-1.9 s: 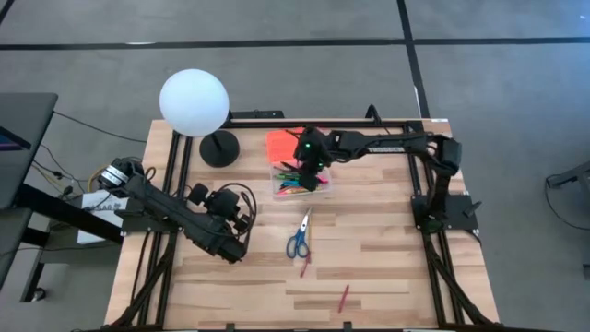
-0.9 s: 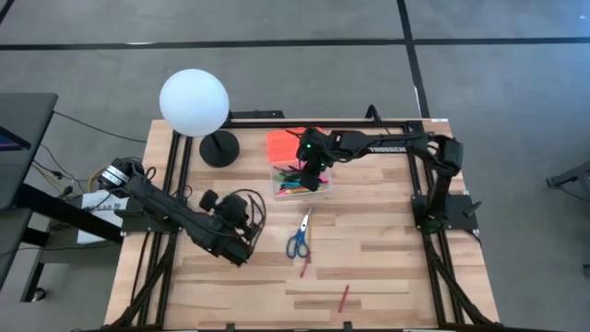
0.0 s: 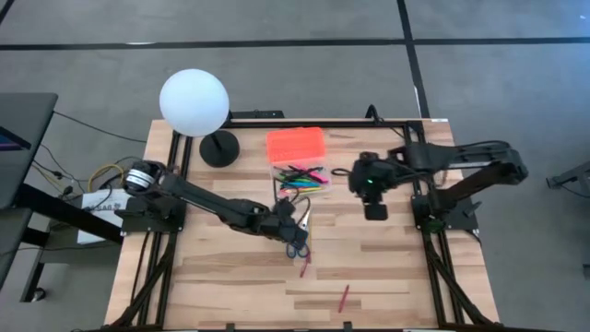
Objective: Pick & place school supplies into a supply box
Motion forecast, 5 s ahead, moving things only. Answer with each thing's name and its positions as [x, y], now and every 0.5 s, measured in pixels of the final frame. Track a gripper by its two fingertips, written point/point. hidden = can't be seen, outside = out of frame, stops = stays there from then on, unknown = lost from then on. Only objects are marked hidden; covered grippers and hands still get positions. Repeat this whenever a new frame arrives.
blue-handled scissors: [300, 235] [300, 235] [300, 235] [301, 235] [303, 234] [303, 234] [300, 237] [296, 241] [297, 243] stops
yellow pencil: [310, 235] [310, 235] [310, 235] [314, 237] [323, 240] [330, 242] [332, 237] [333, 222] stops
robot's left gripper: [296, 230]/[301, 232] [301, 243]/[306, 245] [295, 245]/[300, 248] [291, 244]/[296, 246] [296, 250]/[303, 253] [293, 250]/[300, 254] [283, 247]/[288, 252] [270, 247]/[275, 252] stops
robot's right gripper: [356, 196]/[355, 190] [384, 197]/[384, 190] [398, 195]/[399, 188] stops

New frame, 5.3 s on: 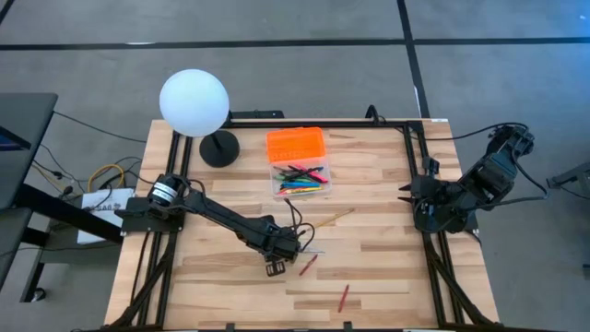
blue-handled scissors: [296, 248] [297, 247] [298, 246] hidden hidden [301, 179] stops
robot's left gripper: [271, 246]/[272, 251] [275, 246]/[276, 251] [279, 246]/[281, 250] [281, 216]/[283, 220] [284, 177]/[287, 181] [282, 173]/[285, 177] [281, 179]/[285, 184] [283, 184]/[288, 190] [289, 198]/[292, 205] [277, 214]/[280, 222] [262, 217]/[265, 224]
robot's right gripper: [399, 198]/[400, 191] [399, 198]/[399, 191] [396, 201]/[397, 194] [394, 203]/[395, 197] [392, 205]/[393, 198] [392, 205]/[393, 198] [391, 206]/[392, 199] [389, 208]/[391, 201] [367, 225]/[367, 218] [342, 220]/[341, 214] [338, 220]/[337, 214]

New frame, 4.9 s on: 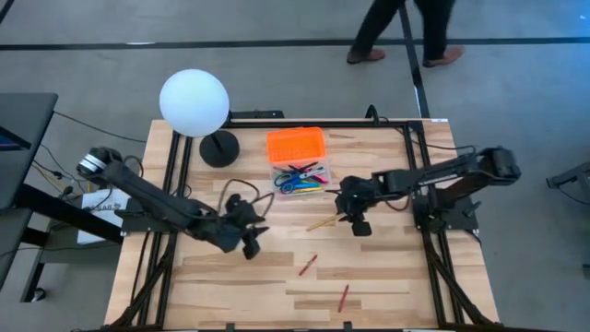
yellow pencil: [331, 219] [331, 219] [331, 217] [331, 216] [330, 216] [330, 217] [323, 210] [309, 190] [301, 178] [299, 176] [299, 174]
robot's left gripper: [267, 220]/[271, 227] [257, 212]/[260, 219] [255, 209]/[259, 215] [255, 208]/[259, 214] [255, 208]/[259, 215] [254, 207]/[258, 214] [254, 207]/[258, 214] [254, 206]/[258, 213] [253, 206]/[258, 212] stops
robot's right gripper: [339, 221]/[337, 215] [340, 219]/[339, 214] [342, 217]/[342, 215] [343, 216]/[343, 215] [343, 218]/[343, 217] [341, 217]/[341, 217] [333, 215]/[333, 215] [318, 194]/[318, 194] [312, 182]/[312, 182] [309, 177]/[309, 177] [312, 175]/[313, 174]

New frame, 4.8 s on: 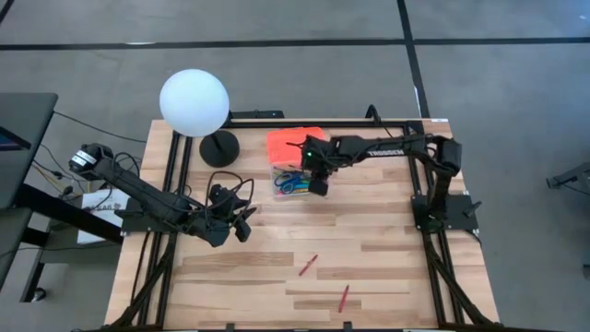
robot's right gripper: [312, 175]/[312, 175] [311, 177]/[312, 175] [308, 174]/[309, 171] [304, 175]/[304, 174] [302, 178]/[302, 178] [301, 184]/[301, 184] [299, 175]/[299, 175] [298, 173]/[299, 170] [298, 173]/[299, 168] [298, 175]/[299, 171] [298, 178]/[298, 178]

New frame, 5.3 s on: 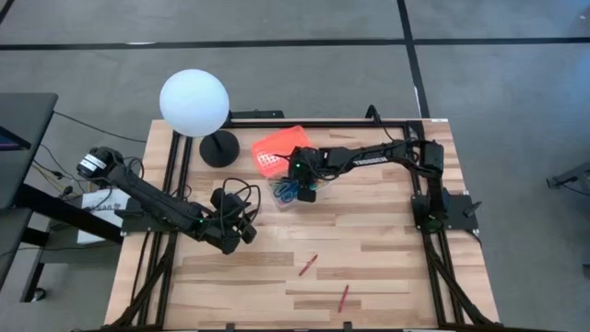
robot's left gripper: [252, 204]/[257, 210] [252, 204]/[257, 210] [252, 204]/[257, 210] [252, 206]/[257, 212] [259, 213]/[264, 219] [273, 227]/[276, 233] [286, 242]/[288, 248] [304, 254]/[307, 261] [309, 262]/[312, 269] [303, 262]/[307, 269] [302, 262]/[304, 268]
robot's right gripper: [297, 179]/[297, 179] [291, 177]/[291, 177] [291, 179]/[291, 179] [291, 181]/[291, 177] [308, 179]/[308, 176] [322, 193]/[321, 190] [330, 213]/[329, 209] [360, 225]/[359, 221] [372, 231]/[371, 227] [377, 234]/[376, 230] [378, 234]/[377, 230]

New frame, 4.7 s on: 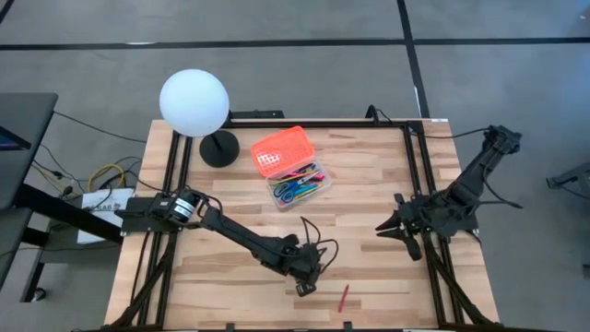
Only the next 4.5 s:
robot's left gripper: [303, 262]/[306, 269] [302, 262]/[302, 265] [299, 261]/[299, 261] [311, 231]/[311, 231] [296, 184]/[296, 184] [295, 174]/[296, 178] [314, 187]/[318, 196] [297, 221]/[301, 230] [270, 237]/[276, 245] [260, 261]/[265, 270]
robot's right gripper: [377, 234]/[376, 230] [378, 234]/[377, 230] [378, 233]/[377, 229] [378, 233]/[377, 229] [378, 234]/[377, 230] [377, 232]/[377, 228] [375, 247]/[374, 243] [359, 260]/[356, 256] [334, 274]/[331, 270] [335, 301]/[332, 297]

